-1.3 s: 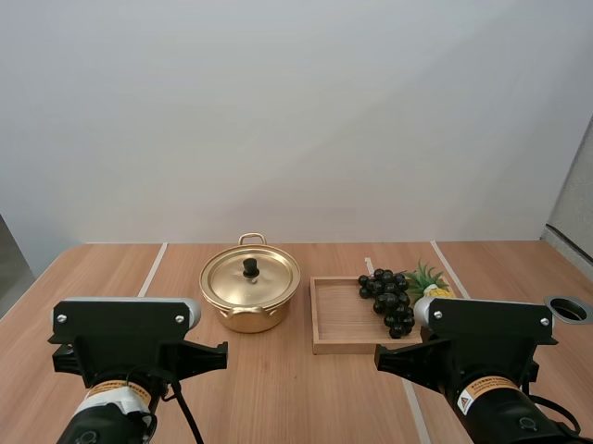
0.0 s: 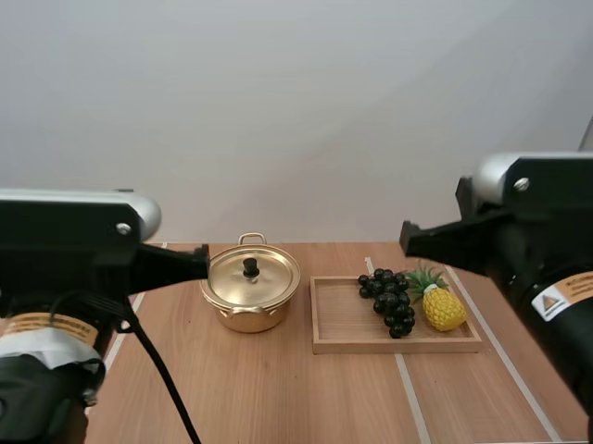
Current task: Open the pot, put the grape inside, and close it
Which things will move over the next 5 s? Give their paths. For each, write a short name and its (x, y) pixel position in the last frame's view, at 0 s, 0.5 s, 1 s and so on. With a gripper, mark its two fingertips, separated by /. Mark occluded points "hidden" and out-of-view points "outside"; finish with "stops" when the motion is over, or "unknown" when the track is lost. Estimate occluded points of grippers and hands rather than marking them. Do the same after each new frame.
robot's left gripper: (118, 194)/(118, 194) outside outside outside outside outside (131, 46)/(185, 84) (206, 149)/(234, 179) (237, 202)/(255, 230) (238, 232)/(255, 257) (241, 239)/(257, 265)
robot's right gripper: (469, 183)/(469, 183) (562, 39)/(562, 39) (574, 16)/(574, 16) outside outside outside outside (401, 45)/(468, 25) (400, 79)/(463, 54) stops

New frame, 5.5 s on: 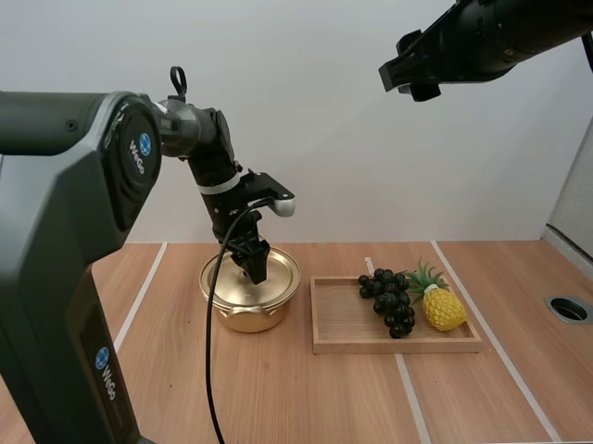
robot's left gripper: (245, 258)/(261, 281) (247, 256)/(262, 278) (247, 260)/(262, 281) (252, 252)/(258, 261) (221, 78)/(234, 89) outside outside outside outside outside outside
robot's right gripper: (400, 80)/(463, 56) (400, 82)/(462, 58) (400, 83)/(462, 58) (397, 82)/(460, 58) (384, 67)/(447, 47) (378, 114)/(435, 97) (367, 193)/(409, 179) (374, 254)/(413, 247) (376, 294)/(414, 285) (373, 301)/(409, 292) (374, 305)/(406, 298)

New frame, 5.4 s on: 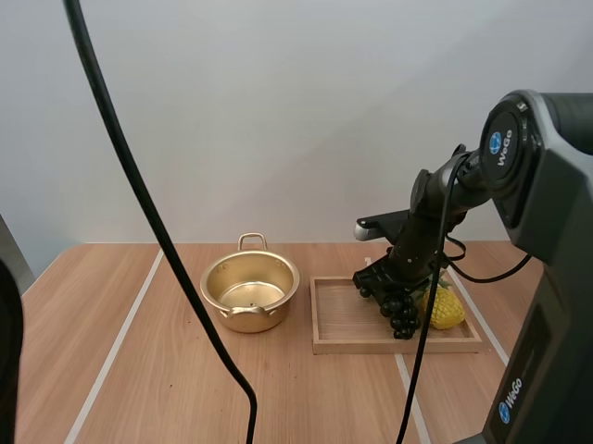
bunch of dark grapes: (392, 300) (388, 231) (336, 185) (263, 207) (249, 253) (252, 275) (253, 284) (251, 287) stops
robot's right gripper: (381, 302)/(400, 298) (386, 228)/(408, 222) (323, 177)/(342, 164) (250, 211)/(266, 200) (238, 255)/(252, 244) (247, 282)/(259, 272) (253, 298)/(264, 287) (253, 300)/(263, 289) (241, 309)/(268, 286) (234, 251)/(265, 227) (251, 218)/(287, 191)

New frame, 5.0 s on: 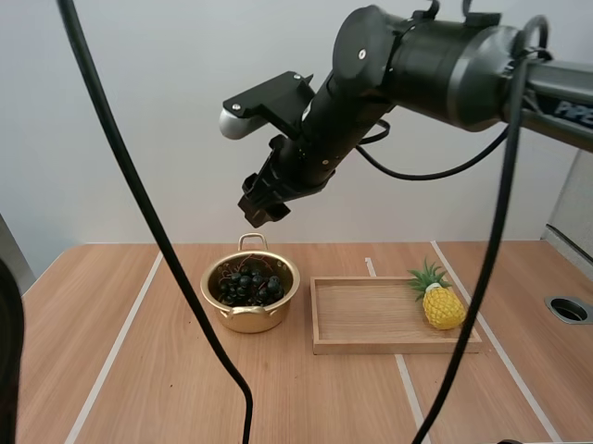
gold pot lid with black knob: hidden hidden hidden hidden hidden (181, 41) (216, 142) (239, 218) (244, 248) (247, 260) (247, 273)
robot's left gripper: outside outside outside outside outside (174, 51)/(191, 63) (207, 160)/(217, 170) (245, 205)/(252, 216) (246, 239)/(252, 248) (249, 247)/(256, 255) (249, 259)/(256, 267)
robot's right gripper: (251, 218)/(287, 191) (297, 234)/(340, 195) (343, 292)/(390, 243) (384, 278)/(384, 278) stops

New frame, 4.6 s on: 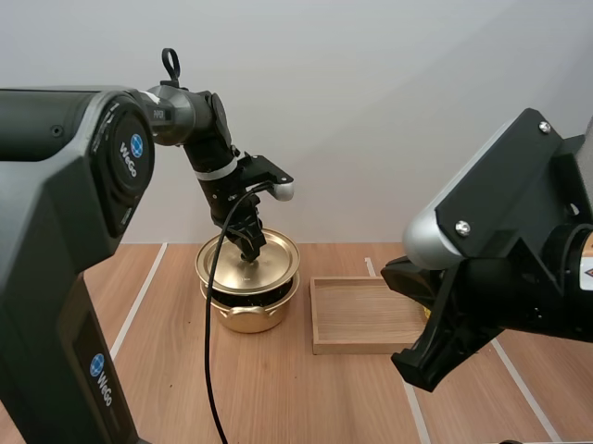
gold pot lid with black knob: (247, 262) (247, 276) stops
robot's left gripper: (249, 247)/(256, 255) (250, 264)/(256, 272) (251, 267)/(258, 275) (248, 262)/(265, 280) (239, 168)/(265, 193) (193, 66)/(239, 100) outside/(176, 29) (151, 95)/(151, 95) (151, 162)/(151, 162) (140, 186)/(140, 186) (141, 218)/(141, 218)
robot's right gripper: (388, 277)/(388, 277) (388, 277)/(388, 277) (388, 277)/(388, 277) (388, 277)/(388, 277) (383, 279)/(383, 279) (402, 271)/(402, 271) (524, 240)/(524, 240) (523, 198)/(523, 198) (485, 202)/(485, 202) (473, 204)/(473, 204) (477, 204)/(477, 204)

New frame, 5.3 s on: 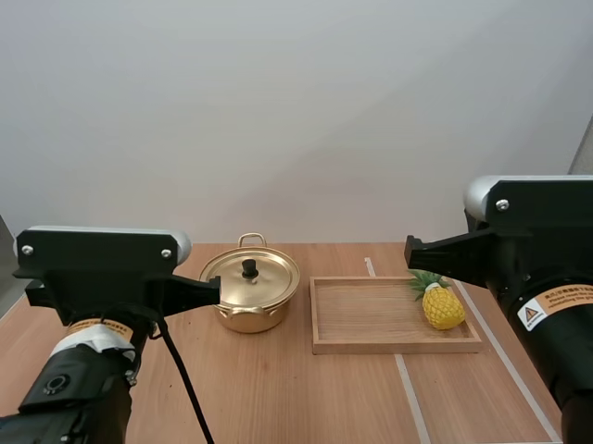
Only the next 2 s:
robot's left gripper: (148, 244)/(148, 244) (139, 219)/(139, 219) (160, 256)/(160, 256) (174, 309)/(174, 309) (175, 317)/(175, 317)
robot's right gripper: (477, 204)/(477, 204) (468, 204)/(468, 204) (447, 259)/(447, 259) (436, 321)/(436, 321) (435, 330)/(435, 330)

